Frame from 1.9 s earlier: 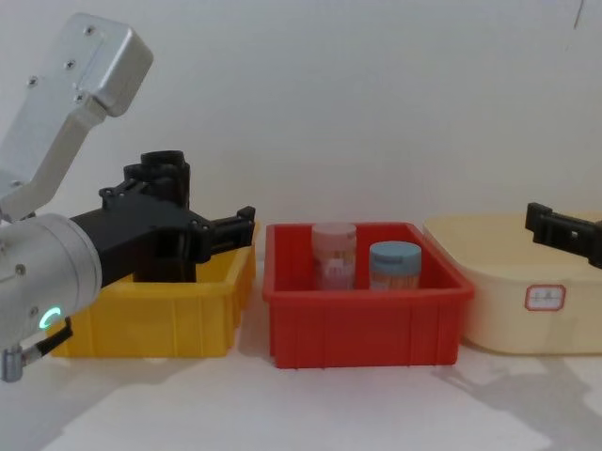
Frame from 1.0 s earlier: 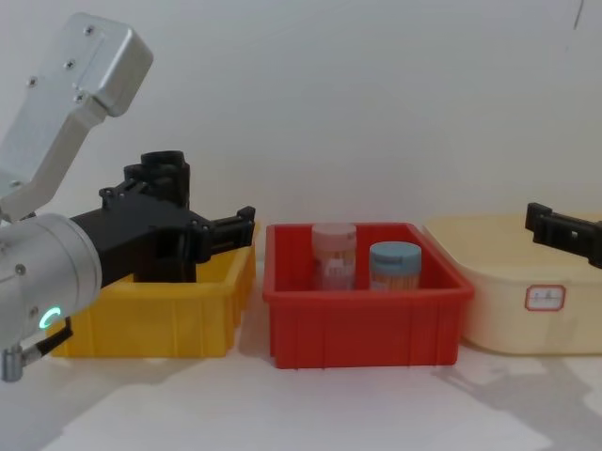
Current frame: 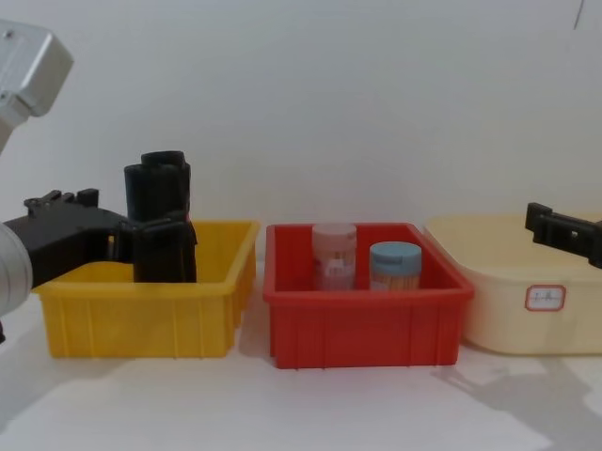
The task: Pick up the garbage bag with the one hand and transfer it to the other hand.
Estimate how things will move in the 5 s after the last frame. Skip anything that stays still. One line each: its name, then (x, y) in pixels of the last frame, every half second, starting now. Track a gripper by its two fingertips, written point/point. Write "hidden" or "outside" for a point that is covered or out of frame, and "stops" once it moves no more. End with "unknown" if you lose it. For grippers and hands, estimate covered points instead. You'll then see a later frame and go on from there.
black garbage bag roll: (156, 248) (159, 248) (162, 247) (164, 247) (164, 246) (160, 247) (150, 248) (154, 248) (167, 239) (177, 195) (211, 124)
robot's left gripper: (100, 193)/(180, 217) (108, 213)/(184, 230) (133, 207)/(206, 221) (137, 190)/(209, 201) (139, 187)/(210, 197) (126, 181)/(199, 192) (110, 178)/(184, 187) (124, 198)/(196, 209) (163, 201)/(212, 209) (181, 166)/(215, 172) (206, 66)/(241, 72)

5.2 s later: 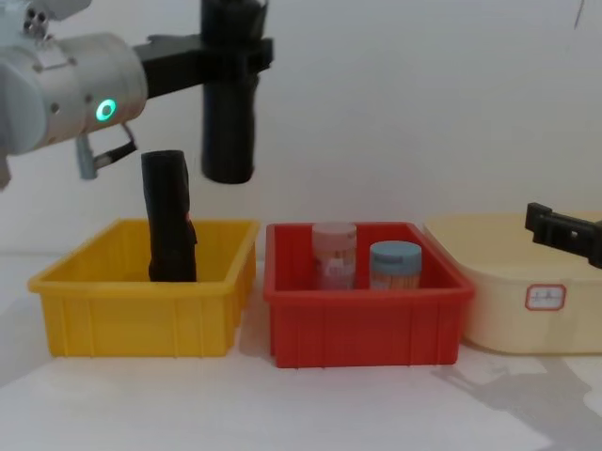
black garbage bag roll: (230, 89) (325, 77) (435, 110) (499, 135) (516, 142) (521, 144) (524, 145) (524, 145) (524, 145) (526, 141) (544, 139)
robot's left gripper: (233, 39)/(267, 45) (331, 21)/(366, 26) (448, 56)/(485, 57) (516, 82)/(555, 79) (529, 88)/(569, 85) (533, 89)/(574, 86) (534, 89)/(575, 86) (534, 89)/(575, 86) (534, 89)/(575, 86) (534, 89)/(575, 85) (531, 89)/(581, 85)
robot's right gripper: (528, 220)/outside (528, 220)/outside (528, 220)/outside (528, 220)/outside (528, 219)/outside (508, 214)/(593, 193) (485, 213)/(567, 187) (479, 207)/(559, 180) (467, 186)/(541, 163) (474, 172)/(516, 161) (480, 166)/(517, 157)

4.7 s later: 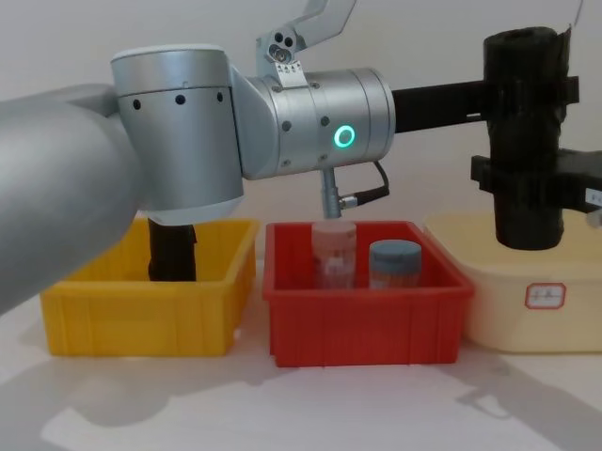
black garbage bag roll: (527, 138) (555, 140) (583, 142) (600, 143) hidden hidden hidden (588, 280) hidden hidden hidden
robot's left gripper: (534, 89)/(575, 85) (524, 90)/(590, 85) (515, 91)/(598, 84) (515, 91)/(598, 84) (515, 91)/(598, 84) (506, 88)/(589, 82) (449, 80)/(531, 79) (366, 73)/(445, 78) (274, 75)/(351, 86) (228, 76)/(305, 91) (215, 75)/(292, 91)
robot's right gripper: (475, 170)/(515, 160) (482, 163)/(519, 154) (526, 158)/(563, 151) (600, 169)/outside outside outside (585, 94)/outside (498, 116)/(561, 92) (435, 162)/(494, 140) (404, 184)/(462, 167) (388, 210)/(444, 196)

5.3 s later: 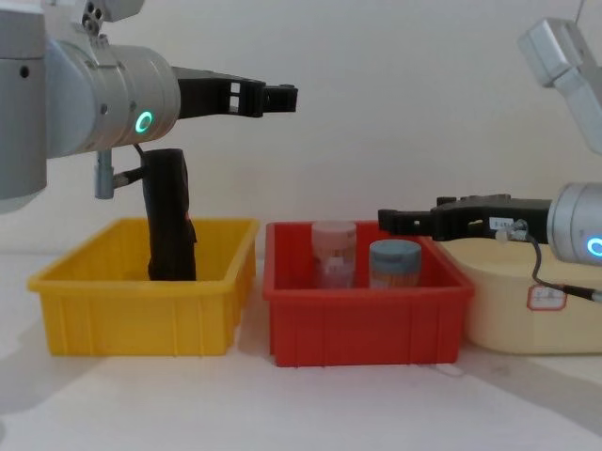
toothpick jar with blue lid: (394, 280) (394, 280) (394, 280) (394, 280) (390, 280) (387, 280) (392, 267) (418, 209) (473, 171) (537, 166) (559, 251)
robot's right gripper: (380, 222)/(436, 208) (374, 235)/(429, 220) (371, 246)/(426, 231) (362, 253)/(417, 238) (359, 257)/(413, 242) (366, 255)/(403, 245) (370, 246)/(406, 236) (391, 184)/(426, 174) (475, 95)/(514, 84) (531, 120)/(571, 109) (509, 178)/(563, 161)

